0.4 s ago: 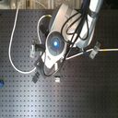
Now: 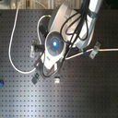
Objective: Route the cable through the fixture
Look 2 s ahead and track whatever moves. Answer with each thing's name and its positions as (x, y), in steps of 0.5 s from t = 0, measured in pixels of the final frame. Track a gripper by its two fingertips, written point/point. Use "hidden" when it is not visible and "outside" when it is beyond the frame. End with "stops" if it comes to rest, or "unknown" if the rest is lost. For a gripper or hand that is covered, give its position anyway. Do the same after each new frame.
robot's right gripper: (58, 51)/(58, 50) (58, 53)/(59, 52) (60, 51)/(60, 49) (59, 49)/(59, 48) (59, 49)/(59, 48)

